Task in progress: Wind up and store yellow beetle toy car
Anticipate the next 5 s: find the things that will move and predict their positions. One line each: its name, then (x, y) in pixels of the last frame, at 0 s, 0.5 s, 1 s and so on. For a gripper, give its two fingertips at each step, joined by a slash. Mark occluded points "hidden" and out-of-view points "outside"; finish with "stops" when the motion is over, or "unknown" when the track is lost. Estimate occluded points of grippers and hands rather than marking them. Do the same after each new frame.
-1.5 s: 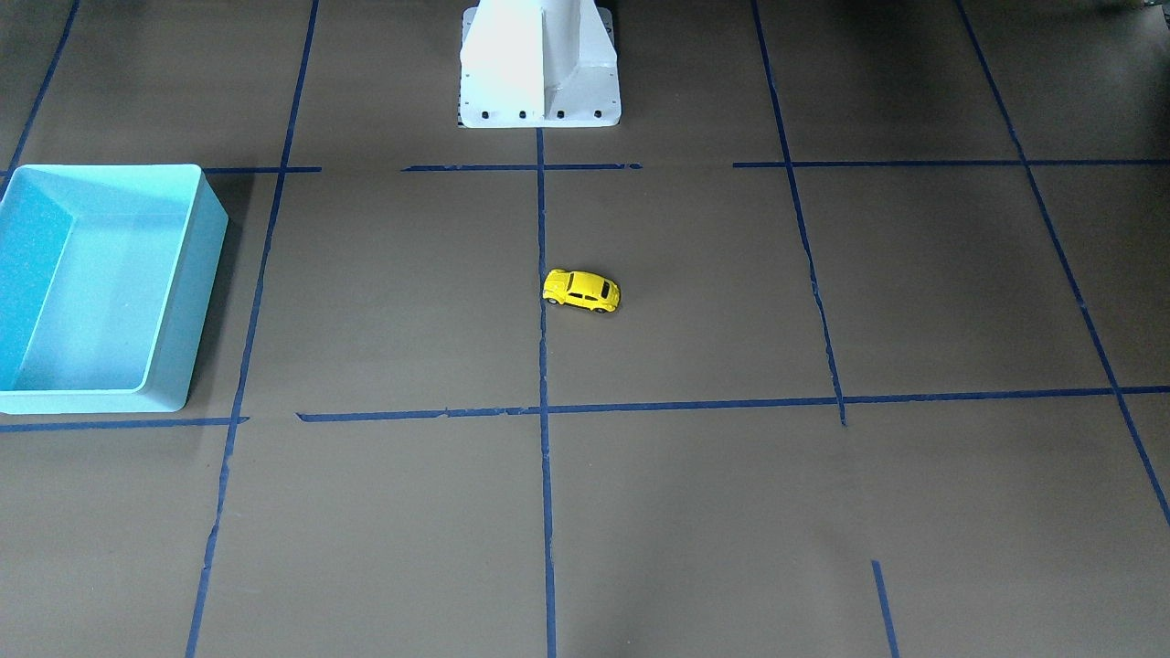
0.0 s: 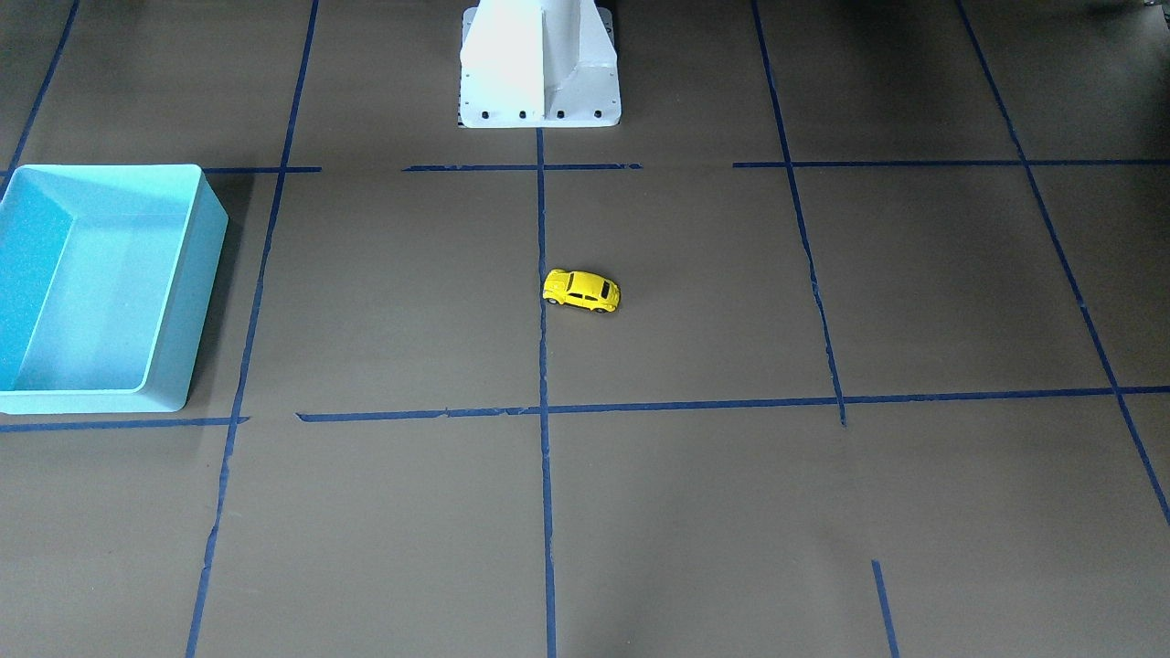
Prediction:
robot's left gripper: outside outside/(1124, 241) (1063, 289)/(990, 254) (896, 296)/(835, 244) (718, 260)/(675, 196) (628, 225)/(597, 157) (605, 243)/(600, 177) (593, 268)/(597, 208) (586, 300)/(591, 243) (584, 308)/(591, 254) (587, 313)/(594, 261)

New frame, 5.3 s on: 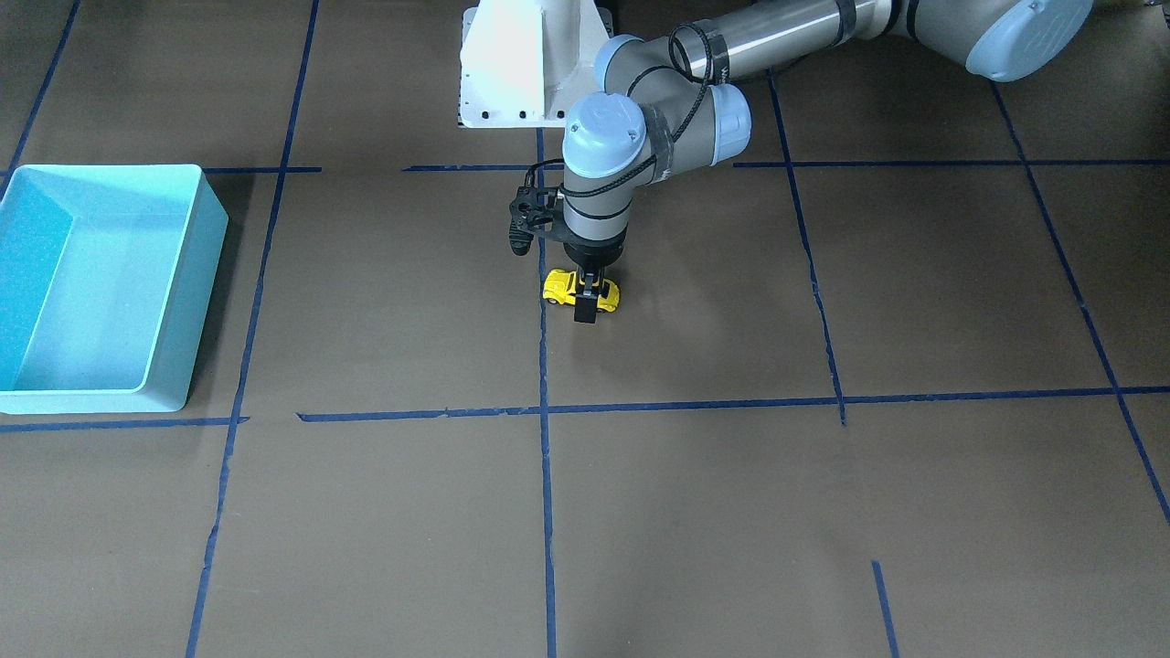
yellow beetle toy car: (581, 291) (581, 291) (581, 295) (581, 300) (580, 304) (578, 308) (576, 313) (572, 312) (568, 311) stops
robot's left gripper: (586, 317)/(593, 265) (583, 314)/(589, 273) (582, 308)/(584, 279) (587, 318)/(587, 288) (577, 324)/(576, 293) (578, 330)/(578, 284) (586, 332)/(585, 287) (583, 326)/(582, 298) (577, 326)/(577, 298) stops

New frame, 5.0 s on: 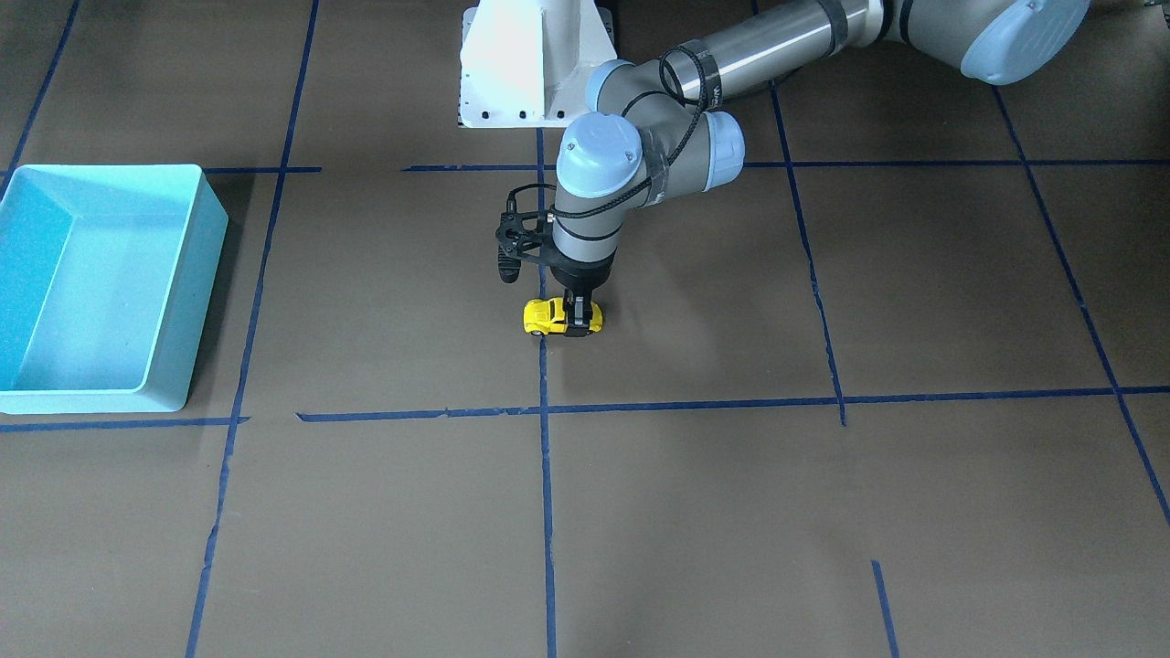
yellow beetle toy car: (563, 316) (567, 317) (571, 317) (575, 313) (578, 309) (578, 308) (580, 308) (585, 308) (589, 309) (595, 308) (603, 306)
robot's left gripper: (572, 332)/(572, 304) (578, 334)/(578, 306) (581, 333)/(581, 306) (585, 328)/(585, 300) (587, 324)/(587, 296) (587, 322)/(587, 295) (588, 322)/(588, 295) (591, 323)/(591, 295) (598, 323)/(597, 296) (604, 323)/(603, 296) (612, 321)/(611, 294)

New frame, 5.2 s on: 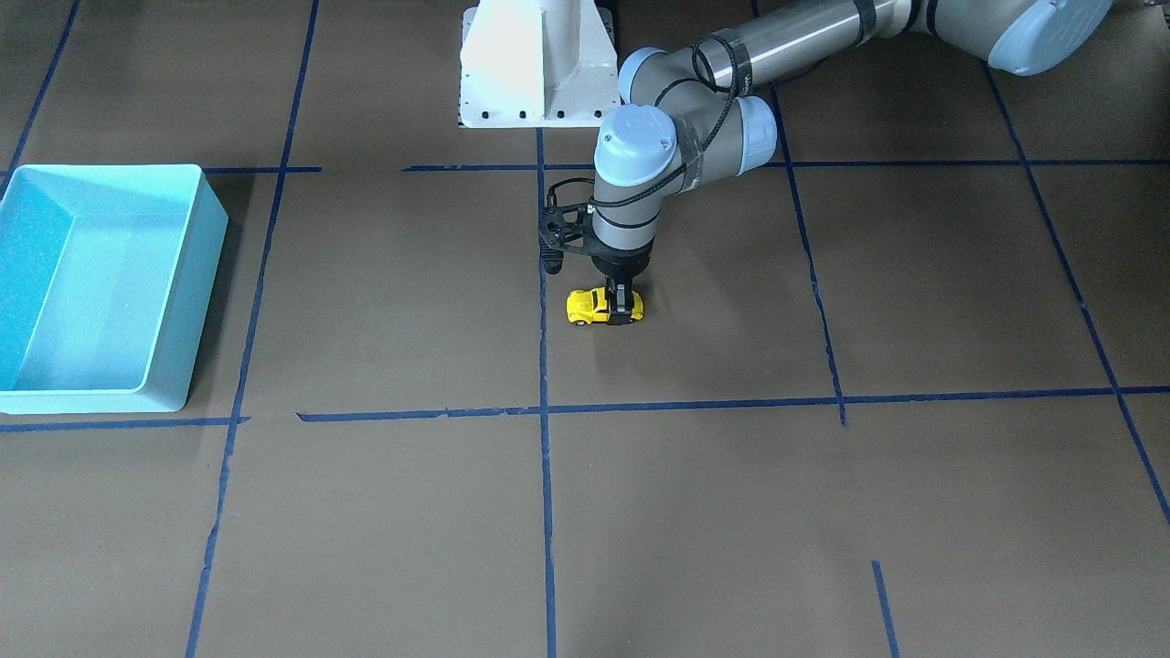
yellow beetle toy car: (605, 305) (611, 305) (616, 304) (622, 303) (627, 302) (633, 302) (636, 302) (638, 300) (645, 299) (652, 298) (657, 297)
robot's left gripper: (615, 320)/(613, 294) (623, 319)/(622, 292) (629, 319)/(628, 292) (632, 318)/(631, 292) (640, 316)/(638, 290) (642, 316)/(641, 290) (646, 316)/(644, 289) (650, 314)/(648, 288) (661, 313)/(658, 287) (666, 313)/(663, 287) (672, 311)/(669, 285)

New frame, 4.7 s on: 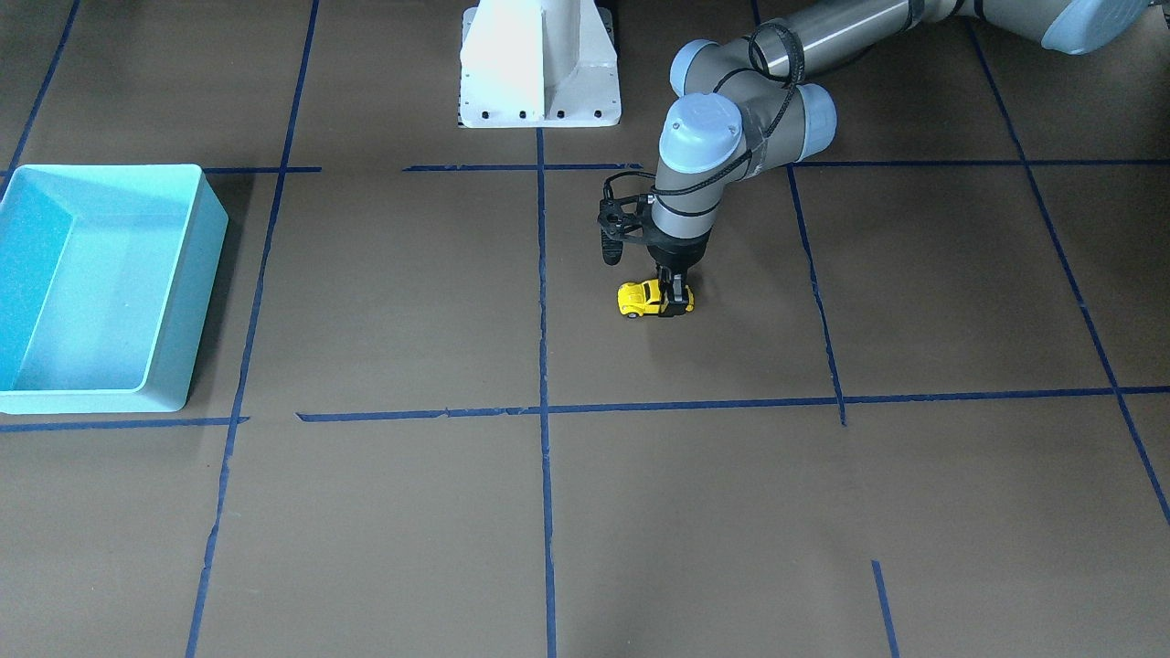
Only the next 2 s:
yellow beetle toy car: (654, 298) (658, 297) (661, 295) (654, 295) (626, 296)

